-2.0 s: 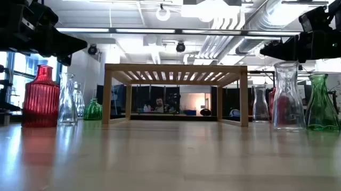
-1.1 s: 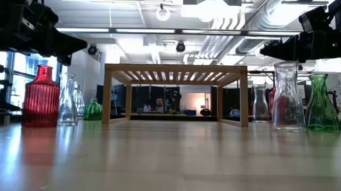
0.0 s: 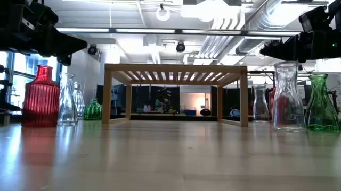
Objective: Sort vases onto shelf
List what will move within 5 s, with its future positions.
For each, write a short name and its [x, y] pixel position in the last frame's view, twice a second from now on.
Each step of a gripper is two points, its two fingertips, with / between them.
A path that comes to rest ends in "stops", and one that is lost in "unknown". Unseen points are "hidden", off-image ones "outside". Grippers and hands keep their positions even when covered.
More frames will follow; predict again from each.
clear glass vase: [288, 96] [288, 96] [288, 96] [288, 96] [288, 96] [288, 96] [288, 96] [288, 96] [289, 96] [293, 82] [242, 32]
robot's left gripper: [87, 45]/[87, 45] [87, 45]/[87, 45] [88, 45]/[88, 45] [88, 45]/[88, 45] [88, 44]/[88, 44] [88, 41]/[88, 41] [88, 41]/[88, 41] [89, 42]/[88, 41] [89, 42]/[88, 42] [88, 37]/[88, 37] [87, 35]/[87, 35]
robot's right gripper: [260, 52]/[260, 52] [260, 52]/[260, 52] [260, 44]/[260, 44] [267, 17]/[267, 17] [258, 26]/[256, 28] [266, 37]/[264, 47] [285, 52]/[281, 59] [289, 65]/[284, 68] [289, 72]/[286, 73] [292, 61]/[289, 65] outside

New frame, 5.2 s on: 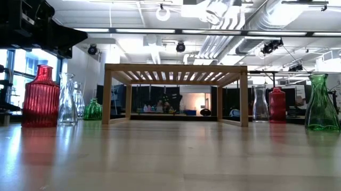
clear glass vase: [216, 8] [207, 28] [212, 45] [217, 51] [218, 51] [220, 52] [221, 52] stops
robot's right gripper: outside [217, 12]/[218, 16] [217, 32]/[219, 35] [222, 41]/[223, 43] [222, 41]/[223, 43] [221, 41]/[223, 43] [220, 39]/[223, 43] [219, 38]/[222, 41] [216, 20]/[219, 23] [235, 17]/[236, 18] [233, 59]/[233, 59]

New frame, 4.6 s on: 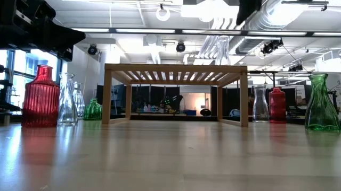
clear glass vase: [223, 53] [223, 53] [222, 53] [220, 53] [218, 54] [214, 55] [213, 56] stops
robot's left gripper: [85, 36]/[85, 36] [85, 36]/[85, 36] [85, 36]/[85, 36] [85, 36]/[85, 36] [85, 36]/[85, 36] [85, 36]/[85, 36] [85, 36]/[85, 36] [85, 37]/[85, 37] [85, 37]/[85, 37] [85, 36]/[85, 36] [84, 19]/[84, 19]
robot's right gripper: [237, 26]/[237, 26] [233, 63]/[233, 63] [228, 64]/[228, 64] [226, 62]/[226, 62] [229, 66]/[229, 66] [223, 67]/[223, 67] [216, 63]/[216, 63] [214, 61]/[214, 61] [215, 61]/[215, 61] [224, 41]/[224, 41] [225, 31]/[225, 31]

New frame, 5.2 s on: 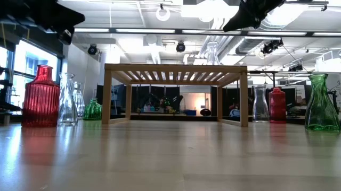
robot's left gripper: [85, 19]/[85, 19] [77, 34]/[74, 27] [48, 46]/[44, 37] [64, 39]/[59, 29] [127, 8]/[126, 6] [135, 7]/[135, 7] [134, 6]/[134, 5] stops
robot's right gripper: [223, 30]/[223, 30] [223, 21]/[223, 21] [223, 20]/[223, 20] [246, 46]/[247, 46] [264, 64]/[273, 63] [261, 73]/[271, 73] [269, 85]/[281, 81] [273, 83]/[285, 80] [272, 85]/[286, 82] [269, 90]/[282, 88] [271, 88]/[283, 87]

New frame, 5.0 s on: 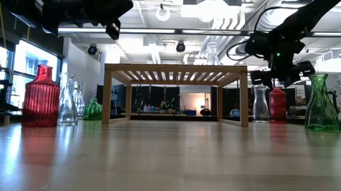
robot's left gripper: [133, 4]/[133, 4] [132, 1]/[132, 1] outside stops
robot's right gripper: [271, 88]/[283, 87] [276, 89]/[282, 88] [275, 87]/[277, 87] [272, 79]/[280, 78] [271, 87]/[285, 86] [271, 88]/[284, 88] [271, 91]/[285, 91] [273, 91]/[283, 90] [274, 92]/[279, 91] [275, 93]/[277, 92] [272, 80]/[274, 80]

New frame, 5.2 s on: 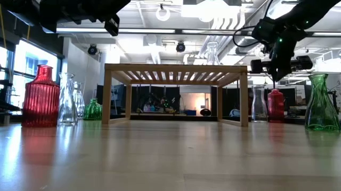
robot's right gripper: [274, 81]/[274, 81] [264, 68]/[264, 68] [249, 59]/[249, 59] [266, 71]/[266, 71] [268, 72]/[268, 72] [270, 78]/[270, 78] [271, 83]/[271, 83] [270, 84]/[270, 84] [272, 86]/[272, 86] [274, 88]/[274, 88] [276, 89]/[276, 89]

